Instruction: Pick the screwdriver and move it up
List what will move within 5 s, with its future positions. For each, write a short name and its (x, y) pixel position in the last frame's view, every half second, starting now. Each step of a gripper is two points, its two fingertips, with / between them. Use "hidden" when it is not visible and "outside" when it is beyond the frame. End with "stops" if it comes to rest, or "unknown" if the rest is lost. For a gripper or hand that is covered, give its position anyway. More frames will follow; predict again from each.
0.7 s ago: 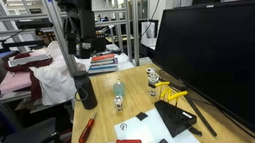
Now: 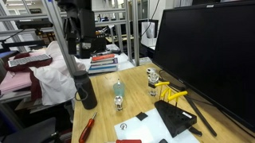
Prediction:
red-handled screwdriver: (124, 141) (124, 141) (124, 141) (124, 141) (124, 141) (124, 141) (124, 141) (124, 141) (124, 141) (125, 141) (123, 134)
gripper: (87, 58)/(74, 55) (95, 78)/(84, 70) (98, 92)/(88, 79) (101, 99)/(94, 83) (112, 127)/(108, 107) (113, 127)/(108, 107) (123, 140)/(118, 118) outside/(125, 129) outside/(127, 138) outside/(127, 141) (126, 141)/(125, 134)

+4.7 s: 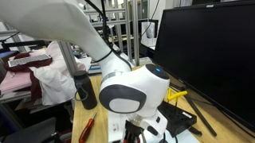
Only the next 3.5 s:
red-handled screwdriver: (125, 141) (122, 126) (119, 111) (117, 99) (125, 101) (132, 102) (135, 105) (134, 108)
gripper: outside/(127, 140) (125, 131)/(123, 124) (124, 111)/(120, 106) (126, 97)/(121, 94) (131, 94)/(126, 93) (134, 95)/(129, 94) (141, 101)/(134, 100) (146, 99)/(133, 97)

